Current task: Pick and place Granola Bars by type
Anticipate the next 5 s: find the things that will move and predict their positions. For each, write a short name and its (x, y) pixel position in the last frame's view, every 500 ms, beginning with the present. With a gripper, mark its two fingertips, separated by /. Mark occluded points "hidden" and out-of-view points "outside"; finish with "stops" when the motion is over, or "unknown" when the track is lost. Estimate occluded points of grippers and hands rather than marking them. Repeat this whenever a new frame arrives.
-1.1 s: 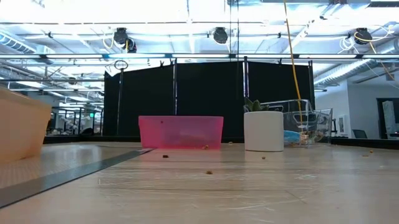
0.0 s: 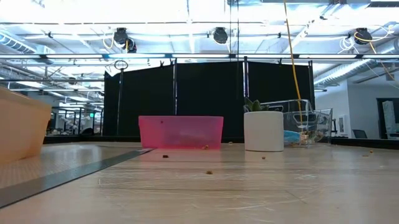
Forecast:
blue granola bar: hidden hidden hidden (259, 7) (266, 42) (273, 76) (278, 104) hidden (282, 136) stops
robot's right gripper: outside outside outside outside (261, 47)/(262, 47) (266, 84)/(267, 84) (273, 108)/(273, 108) (275, 130)/(276, 130) (273, 124)/(275, 124) (269, 85)/(272, 88) (280, 6)/(278, 18)

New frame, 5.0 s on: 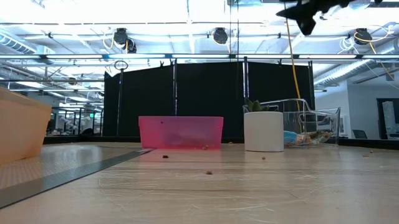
robot's left gripper: outside outside outside outside (91, 10)/outside (84, 23)/outside (83, 25)/(57, 2) (82, 16)/outside (84, 31)/(61, 11) (88, 46)/(68, 27) (88, 45)/(68, 26)
robot's right gripper: (280, 6)/(278, 18) outside outside outside/(316, 15) (341, 7)/(325, 24) (345, 17)/(329, 32) (343, 28)/(328, 42) (343, 21)/(328, 34) (344, 38)/(330, 50) (326, 58)/(319, 66) (326, 55)/(320, 65)

